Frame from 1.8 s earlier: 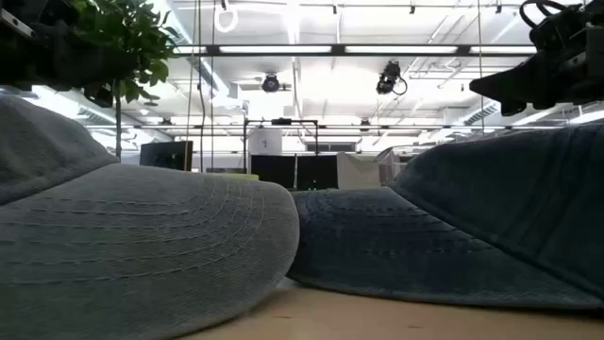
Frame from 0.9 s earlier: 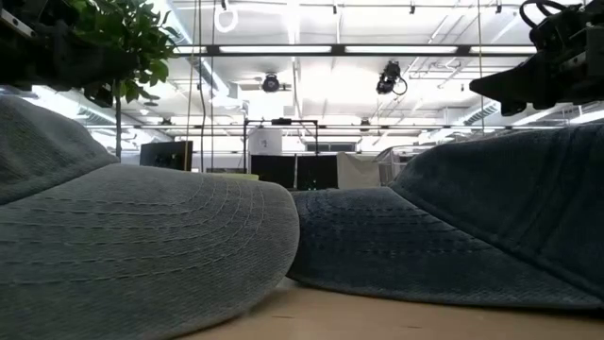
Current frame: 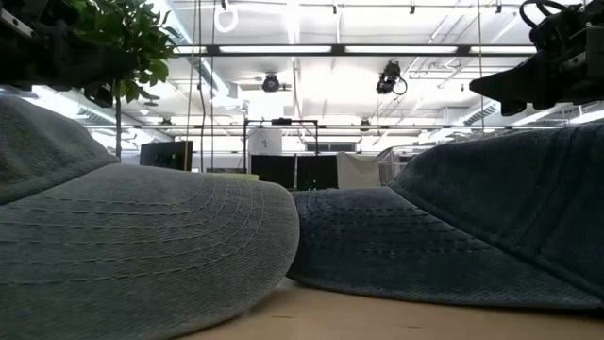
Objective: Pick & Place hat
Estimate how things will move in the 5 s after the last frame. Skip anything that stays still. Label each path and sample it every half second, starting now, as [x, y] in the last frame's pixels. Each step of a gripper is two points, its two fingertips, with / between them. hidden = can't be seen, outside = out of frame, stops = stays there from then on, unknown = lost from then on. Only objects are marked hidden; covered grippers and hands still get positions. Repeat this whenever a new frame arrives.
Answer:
robot's left gripper: [138, 61]/[138, 61] [138, 61]/[138, 61] [138, 61]/[138, 61] [138, 61]/[138, 61] [138, 61]/[138, 61] [138, 61]/[138, 61] [138, 57]/[138, 57] [149, 49]/[148, 47] outside outside outside
robot's right gripper: [470, 86]/[469, 87] [470, 86]/[469, 87] [470, 86]/[469, 87] [470, 86]/[469, 87] [470, 86]/[469, 87] [471, 85]/[470, 86] [469, 86]/[468, 88] [474, 31]/[470, 39] outside outside outside

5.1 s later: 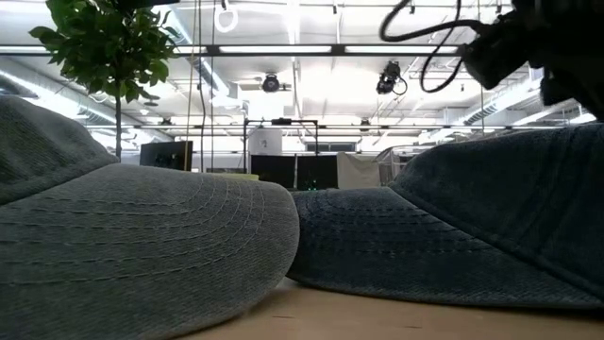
grey baseball cap: [118, 229] [118, 229] [118, 229] [112, 230] [105, 231] stops
blue denim baseball cap: [472, 225] [472, 225] [472, 225] [462, 225] [453, 225] stops
khaki baseball cap: hidden hidden hidden hidden [557, 52] [520, 58] [486, 104] [453, 156] [442, 109] [448, 83] [450, 107]
robot's left gripper: outside outside [176, 13]/[172, 5] stops
robot's right gripper: outside outside outside outside outside [489, 13]/[488, 14] [421, 72]/[422, 71] [456, 130]/[456, 130] [444, 88]/[444, 87] [441, 40]/[441, 41] [463, 93]/[462, 93]

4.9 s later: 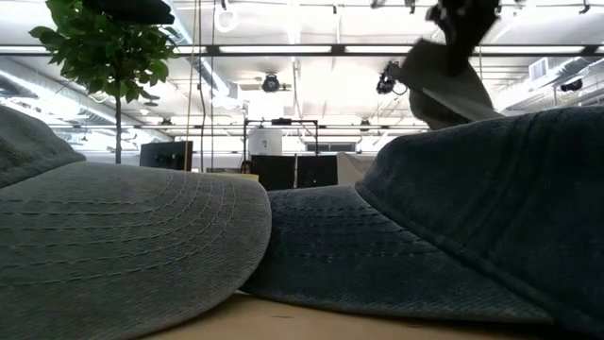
khaki baseball cap: [449, 96] [455, 149] [439, 136] [430, 138] [430, 153] [431, 154] [434, 156] [436, 158] [438, 159] hidden hidden
robot's right gripper: [454, 77]/[453, 77] [455, 132]/[454, 132] [441, 99]/[440, 99] [436, 109]/[433, 109] [477, 110]/[471, 109] [497, 101]/[496, 102] [523, 159]/[523, 159] [506, 129]/[506, 129] [515, 153]/[515, 153] [505, 140]/[505, 140] [453, 156]/[453, 156]

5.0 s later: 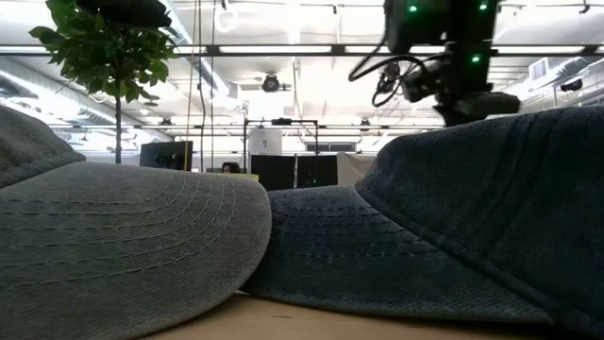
grey baseball cap: [104, 231] [104, 231] [104, 231] [104, 231] [117, 202] [129, 173] [203, 92] [271, 68] [290, 68] [293, 75] [310, 85]
robot's left gripper: [172, 20]/[167, 9] [170, 18]/[165, 5] outside [113, 62]/[42, 32] [49, 115]/outside [75, 183]/[14, 168] [233, 34]/[233, 34] [284, 39]/[285, 39] [288, 28]/[288, 28] [281, 54]/[281, 54] [273, 71]/[274, 69]
robot's right gripper: [453, 156]/[453, 156] [403, 100]/[403, 100] [348, 14]/[347, 15] [324, 73]/[324, 82] [326, 73]/[326, 86] [328, 66]/[329, 82] outside [272, 17]/[281, 23] [303, 62]/[309, 60] [311, 67]/[312, 67] [318, 75]/[319, 75]

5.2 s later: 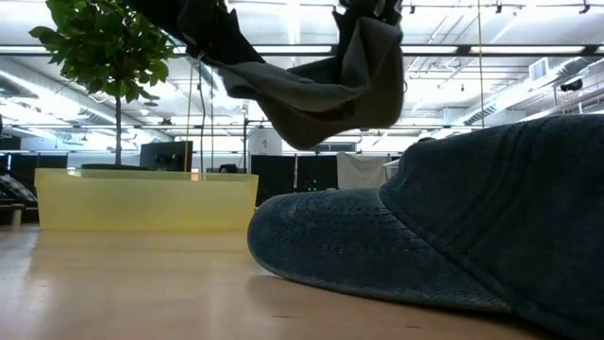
grey baseball cap: [321, 90] [404, 85] [433, 113] [447, 124] [438, 108] [441, 109] [462, 137] [480, 159] stops
robot's left gripper: [271, 74]/[273, 72] [267, 80]/[269, 79] [262, 89]/[264, 89] [262, 90]/[264, 90] [262, 90]/[264, 90] [262, 90]/[264, 90] [262, 90]/[264, 89] [262, 90]/[264, 89] [262, 90]/[264, 89] [262, 90]/[264, 89] [232, 79]/[231, 78]
robot's right gripper: [335, 82]/[335, 82] [411, 76]/[411, 76] [430, 88]/[431, 88] [474, 135]/[475, 134] [449, 112]/[450, 112] [455, 92]/[455, 92] [521, 128]/[522, 127] [494, 153]/[494, 153] [490, 178]/[491, 177] [506, 170]/[513, 166] [472, 113]/[482, 112]

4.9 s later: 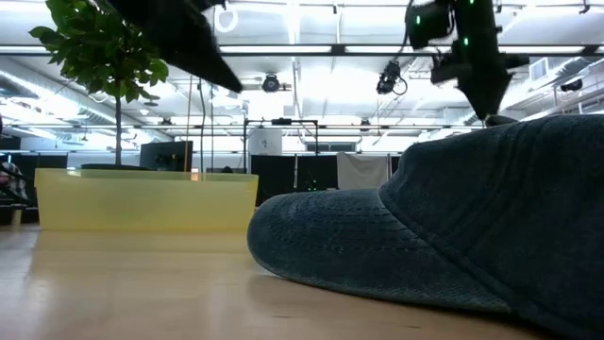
dark charcoal baseball cap: hidden hidden hidden hidden hidden hidden hidden [27, 164] [75, 95] [104, 143] [132, 192]
yellow plastic bin: [146, 200] [146, 200] [146, 200] [146, 200] [146, 200] [146, 200] [146, 200] [146, 200] [144, 200] [137, 200] [130, 199]
robot's left gripper: [245, 87]/[245, 87] [146, 69]/[140, 56] outside outside outside outside outside outside [138, 86]/[136, 86] [186, 146]/[185, 146] [180, 170]/[177, 171]
robot's right gripper: [484, 122]/[494, 119] [413, 65]/[420, 73] [374, 15]/[375, 31] [348, 22]/[353, 35] [358, 50]/[363, 63] stops

